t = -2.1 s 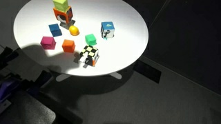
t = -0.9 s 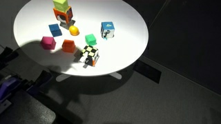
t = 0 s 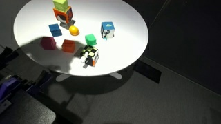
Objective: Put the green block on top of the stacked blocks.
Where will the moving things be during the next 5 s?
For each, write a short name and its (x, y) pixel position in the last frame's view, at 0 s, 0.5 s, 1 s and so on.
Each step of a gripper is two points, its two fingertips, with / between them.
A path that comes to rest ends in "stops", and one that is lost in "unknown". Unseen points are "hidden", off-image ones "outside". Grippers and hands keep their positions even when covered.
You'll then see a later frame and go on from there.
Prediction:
gripper: outside (69, 3)/outside (74, 6)/outside (74, 7)/outside (78, 18)/(64, 7) (86, 26)/(73, 16) (89, 30)/(79, 20) (91, 32)/(82, 23) (90, 36)/(83, 27) (89, 37)/(82, 28) (91, 38)/(84, 30)

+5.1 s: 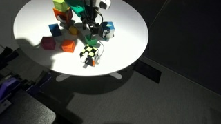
green block: (91, 40) (91, 40) (91, 40) (91, 40) (91, 40) (91, 39) (91, 36) (92, 30) (90, 20) (83, 10) (77, 4)
gripper: (92, 38)/(85, 30) (93, 39)/(87, 31) (95, 39)/(88, 32) (95, 41)/(88, 33) (94, 43)/(88, 37) (93, 41)/(89, 38) (93, 37)/(89, 33) (95, 32)/(91, 28) (94, 22)/(89, 18) (86, 11)/(81, 8) (80, 4)/(74, 0)

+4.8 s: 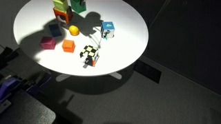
green block: (78, 5) (75, 2) (74, 1) (74, 1) (74, 2) (73, 1) (72, 0) hidden hidden hidden hidden
gripper: (82, 7)/(76, 3) (78, 2)/outside (78, 2)/outside (78, 2)/outside (77, 3)/outside (76, 2)/outside outside outside outside outside outside

